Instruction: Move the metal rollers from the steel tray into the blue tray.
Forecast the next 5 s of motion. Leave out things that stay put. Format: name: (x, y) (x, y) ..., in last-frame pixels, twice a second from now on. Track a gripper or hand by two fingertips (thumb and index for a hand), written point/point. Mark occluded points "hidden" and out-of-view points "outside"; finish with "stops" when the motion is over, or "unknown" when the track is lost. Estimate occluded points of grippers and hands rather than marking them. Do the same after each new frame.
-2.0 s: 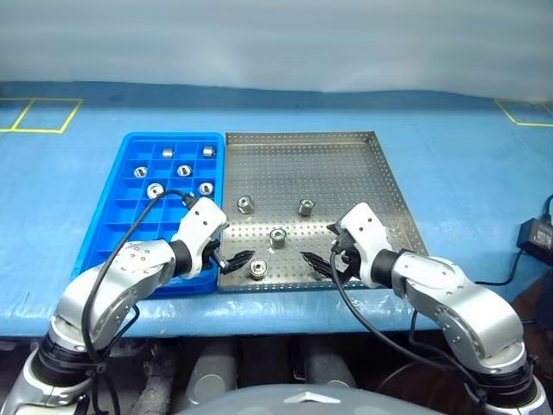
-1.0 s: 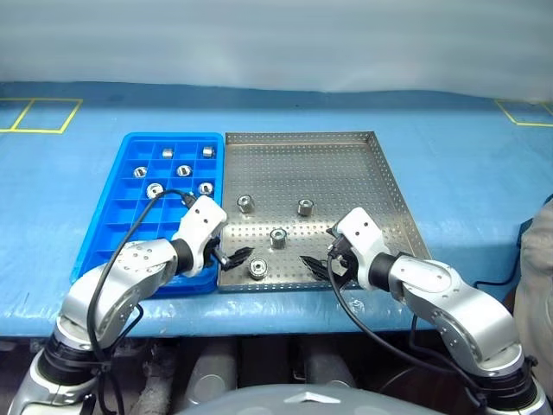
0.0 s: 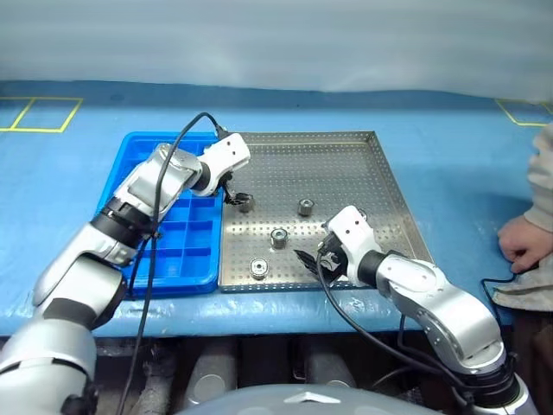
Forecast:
metal roller: (245, 203) (245, 206) (246, 206) hidden hidden hidden hidden hidden (119, 220) (115, 222) (114, 222)
metal roller: (279, 238) (275, 237) (273, 237) (274, 237) (277, 236) (283, 236) (284, 236) (282, 236) (277, 236) (274, 236) (264, 218)
left gripper: (233, 183)/(251, 198) (238, 193)/(250, 208) (243, 196)/(250, 209) (214, 194)/(224, 204) (165, 193)/(181, 197) (124, 195)/(143, 195) (113, 198)/(147, 197) (152, 173)/(197, 181) (230, 185)/(260, 208) (265, 222)/(286, 242) (256, 210)/(271, 224)
right gripper: (294, 250)/(321, 225) (296, 253)/(324, 230) (298, 253)/(326, 230) (292, 250)/(320, 227) (281, 246)/(308, 221) (269, 240)/(297, 215) (268, 242)/(296, 217) (279, 242)/(308, 219) (290, 244)/(320, 223) stops
human hand: (513, 270)/(508, 255) (472, 242)/(470, 227) (463, 235)/(459, 220) (466, 237)/(460, 221) (469, 240)/(464, 224) (477, 246)/(472, 230) (479, 247)/(473, 231) (477, 245)/(470, 229) (471, 240)/(464, 225) (467, 237)/(460, 222) (466, 237)/(458, 221)

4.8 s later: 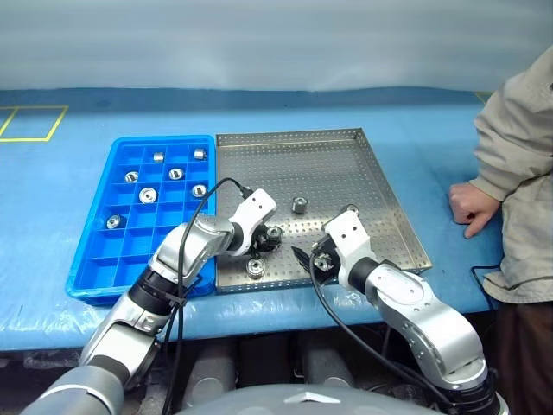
metal roller: (114, 222) (113, 222) hidden hidden (122, 218) (117, 220) (113, 222) (120, 219) (130, 214) hidden (177, 193)
metal roller: (273, 235) (250, 192) hidden hidden hidden hidden (137, 241) hidden hidden hidden (195, 216)
metal roller: (256, 268) (256, 268) (267, 268) (272, 268) (265, 267) (257, 267) (254, 267) (233, 238) (197, 188) hidden (160, 239)
metal roller: (299, 205) (299, 205) (315, 208) (320, 209) (311, 207) (301, 205) (299, 205) hidden hidden (339, 215) (353, 219)
metal roller: (349, 213) (349, 213) (366, 220) (371, 223) (362, 218) (352, 214) (350, 213) (355, 215) (364, 220) (392, 233) (406, 241)
metal roller: (317, 266) (317, 266) (326, 271) (330, 273) (325, 270) (319, 267) (317, 266) (320, 268) (326, 271) hidden hidden
left gripper: (266, 227)/(280, 243) (241, 185)/(258, 195) (173, 208)/(191, 211) (138, 208)/(177, 208) (199, 213)/(239, 226) (252, 237)/(275, 264) (253, 253)/(268, 276) (227, 230)/(242, 243) (188, 184)/(208, 189) (144, 216)/(165, 218) (125, 235)/(162, 232)
right gripper: (291, 246)/(322, 226) (283, 246)/(314, 224) (264, 249)/(290, 221) (260, 250)/(284, 221) (277, 249)/(305, 223) (288, 248)/(319, 226) (287, 246)/(319, 225) (274, 242)/(303, 218) (253, 239)/(279, 210) (237, 253)/(258, 219) (236, 259)/(257, 224)
human hand: (467, 237)/(459, 221) (465, 237)/(458, 221) (486, 254)/(480, 237) (493, 259)/(487, 243) (482, 249)/(475, 233) (469, 239)/(462, 224) (466, 237)/(459, 222) (473, 243)/(467, 227) (484, 251)/(478, 235) (517, 282)/(512, 265) (534, 299)/(531, 281)

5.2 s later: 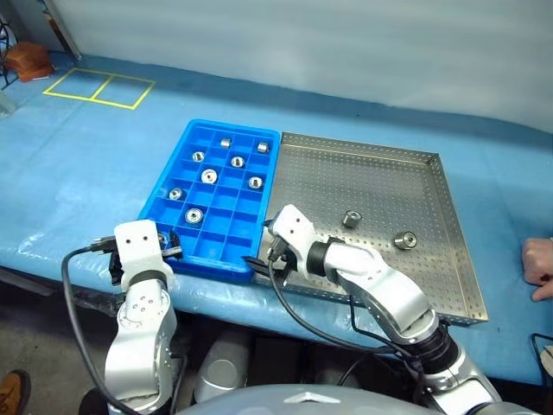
metal roller: (176, 194) hidden (128, 214) (129, 214) (137, 210) (146, 206) (160, 199) (189, 188) (204, 182) (197, 184) (131, 212)
metal roller: (194, 216) hidden (151, 234) (152, 233) (159, 230) (168, 226) (180, 221) (205, 211) (219, 207) (213, 208) (154, 232)
metal roller: (160, 239) (137, 250) (117, 266) (116, 265) (124, 259) (131, 254) (143, 246) (169, 230) (184, 224) (176, 227) (118, 262)
metal roller: (352, 219) hidden (310, 207) (310, 207) (293, 185) (257, 180) (232, 189) (234, 194) (251, 193) (246, 197) (188, 212)
metal roller: (405, 240) (385, 229) (363, 218) (363, 219) (372, 221) (378, 226) (392, 233) (421, 251) (436, 261) (429, 256) hidden
metal roller: hidden (342, 278) (326, 271) (326, 271) (333, 272) hidden hidden hidden hidden hidden (328, 272)
left gripper: (120, 239)/(173, 231) (183, 192)/(232, 196) (265, 218)/(301, 246) (257, 221)/(292, 246) (239, 215)/(277, 234) (206, 209)/(247, 220) (189, 216)/(233, 222) (181, 222)/(226, 227) (188, 215)/(232, 221) (206, 208)/(248, 221) (262, 216)/(298, 243)
right gripper: (241, 257)/(263, 223) (276, 213)/(309, 194) (294, 207)/(317, 189) (302, 210)/(317, 199) (284, 186)/(300, 176) (248, 182)/(264, 171) (223, 192)/(239, 181) (225, 197)/(241, 186) (242, 195)/(258, 184) (251, 182)/(276, 165) (337, 190)/(380, 182)
human hand: (533, 298)/(531, 281) (511, 274)/(505, 257) (483, 249)/(477, 233) (484, 251)/(478, 234) (494, 257)/(488, 241) (504, 265)/(499, 249) (519, 282)/(515, 265) (551, 318)/(548, 299) outside outside (492, 253)/(486, 238)

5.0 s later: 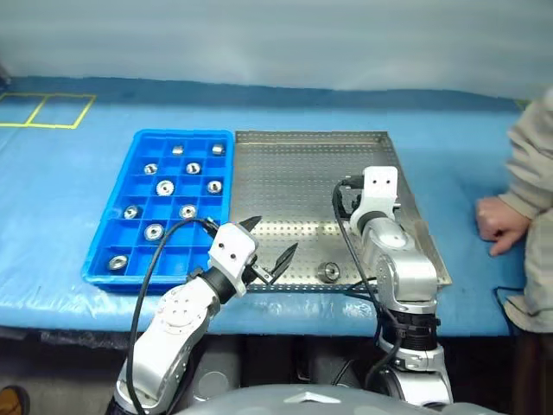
metal roller: (131, 212) (123, 218) (123, 218) (123, 218) (123, 218) (126, 216) (126, 216) (134, 212) (153, 202) (160, 199) (150, 205)
metal roller: (154, 232) (146, 237) (146, 237) (146, 237) (147, 237) (149, 236) (149, 236) (156, 232) (174, 224) (179, 221) (170, 226)
metal roller: (118, 262) (111, 269) (111, 269) (111, 269) (111, 269) (113, 267) (113, 267) (121, 261) (138, 250) (143, 246) (133, 253)
metal roller: (188, 212) (180, 216) (180, 216) (180, 216) (180, 216) (182, 215) (182, 215) (190, 212) (207, 207) (213, 205) (204, 208)
metal roller: hidden (356, 215) (355, 188) (305, 204) (308, 202) (305, 202) (303, 201) (274, 185) (242, 210) (231, 227) (221, 233)
left gripper: (262, 216)/(298, 243) (264, 217)/(299, 244) (261, 216)/(297, 242) (260, 216)/(296, 240) (256, 214)/(292, 237) (252, 218)/(289, 239) (247, 219)/(283, 240) (204, 220)/(244, 227) (187, 234)/(231, 240) (203, 247)/(245, 261) (225, 245)/(264, 266)
right gripper: (337, 190)/(380, 182) (333, 208)/(370, 201) (339, 213)/(365, 205) (331, 211)/(361, 202) (312, 199)/(344, 190) (290, 198)/(321, 190) (295, 203)/(313, 195) (264, 188)/(282, 177) (233, 213)/(250, 202) (210, 225)/(240, 207) (244, 236)/(276, 220)
human hand: (492, 253)/(486, 238) (383, 181)/(369, 174) (357, 183)/(350, 178) (336, 206)/(327, 197) (454, 217)/(444, 204) (446, 226)/(442, 208) (448, 227)/(442, 209) (456, 233)/(453, 215) (477, 250)/(477, 233) (484, 257)/(485, 239) (473, 249)/(474, 232)

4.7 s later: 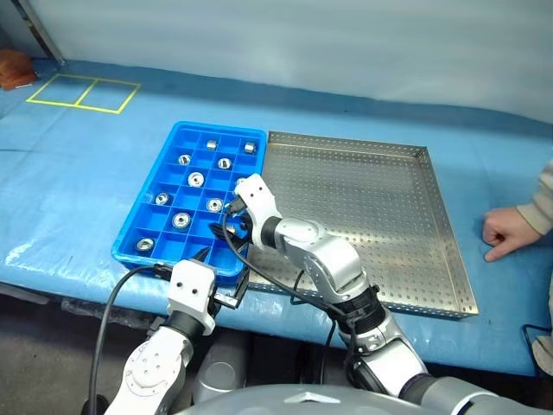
metal roller: (162, 199) (141, 209) (128, 216) (128, 215) (144, 208) (182, 192) (219, 181) (229, 180) stops
metal roller: (181, 220) (163, 230) (151, 236) (151, 235) (165, 228) (199, 214) (232, 205) (241, 204) stops
metal roller: (145, 245) (126, 258) (114, 267) (114, 266) (129, 256) (163, 235) (196, 220) (205, 216) stops
metal roller: (215, 205) (196, 211) (184, 215) (184, 215) (186, 214) hidden (267, 199) hidden hidden (251, 148) (308, 163)
metal roller: (232, 229) (214, 236) (203, 241) (203, 241) (205, 239) hidden hidden hidden hidden hidden hidden
metal roller: hidden hidden (327, 272) (322, 265) (292, 246) (237, 233) (232, 235) (246, 238) (251, 241) stops
left gripper: (210, 247)/(251, 265) (235, 244)/(272, 267) (250, 242)/(286, 268) (248, 242)/(283, 266) (220, 242)/(259, 258) (164, 243)/(211, 244) (155, 245)/(203, 244) (167, 237)/(214, 239) (174, 232)/(220, 236) (178, 229)/(223, 235) (180, 229)/(225, 235)
right gripper: (208, 225)/(239, 206) (268, 243)/(300, 230) (310, 262)/(335, 252) (313, 266)/(329, 255) (281, 247)/(299, 237) (222, 231)/(244, 222) (211, 232)/(238, 223) (221, 235)/(249, 218) (223, 239)/(252, 215) stops
human hand: (486, 259)/(488, 242) (464, 242)/(464, 225) (450, 231)/(449, 214) (449, 231)/(449, 214) (460, 238)/(462, 223) (485, 254)/(493, 242) (373, 211)/(377, 202) (292, 194)/(288, 184) (272, 173)/(271, 173) (253, 137)/(264, 153) (310, 153)/(320, 165)

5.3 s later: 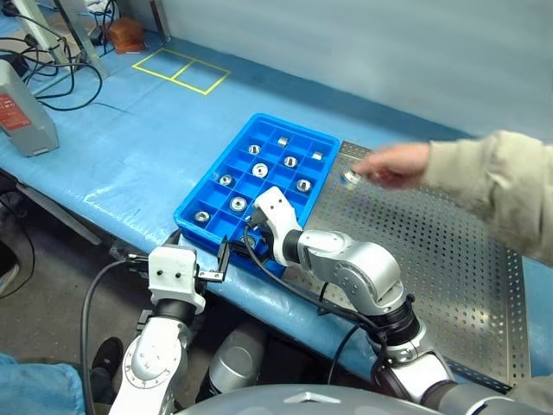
metal roller: (226, 180) (225, 181) (214, 182) (168, 196) (128, 214) (128, 214) (130, 213) (139, 209) (172, 193) (193, 187) (180, 190)
metal roller: (238, 204) (237, 205) (227, 206) (187, 218) (150, 234) (150, 234) (152, 234) (160, 230) (190, 216) (208, 210) (197, 213)
metal roller: (201, 217) (200, 217) (191, 221) (149, 240) (113, 264) (113, 264) (115, 262) (123, 257) (154, 238) (172, 228) (160, 234)
metal roller: (350, 178) (408, 257) hidden hidden (320, 220) (321, 219) (310, 207) (278, 164) (242, 174) (242, 188) (232, 196)
metal roller: hidden hidden (268, 227) (234, 232) hidden hidden hidden hidden (236, 230) (252, 228) (243, 229)
metal roller: (248, 242) (248, 243) (238, 244) hidden (174, 270) (174, 270) (175, 269) (181, 265) (206, 253) (222, 246) hidden
left gripper: (181, 228)/(226, 235) (183, 228)/(228, 235) (185, 216)/(230, 224) (213, 208)/(254, 222) (221, 209)/(261, 225) (221, 209)/(261, 225) (220, 210)/(260, 224) (205, 213)/(247, 224) (180, 222)/(225, 227) (185, 218)/(230, 225) (194, 203)/(237, 215)
right gripper: (224, 243)/(250, 218) (225, 238)/(251, 213) (265, 180)/(298, 164) (330, 188)/(373, 180) (327, 210)/(366, 204) (310, 211)/(340, 203) (301, 209)/(320, 199) (270, 170)/(289, 158) (234, 180)/(252, 168) (241, 193)/(260, 180) (258, 192)/(286, 176)
human hand: (353, 169)/(362, 177) (412, 247)/(413, 241) outside (499, 272)/(508, 224) (455, 235)/(455, 188) (455, 234)/(455, 188) (456, 235)/(457, 188) (467, 244)/(470, 196) (504, 274)/(513, 225) (528, 300)/(541, 249) outside

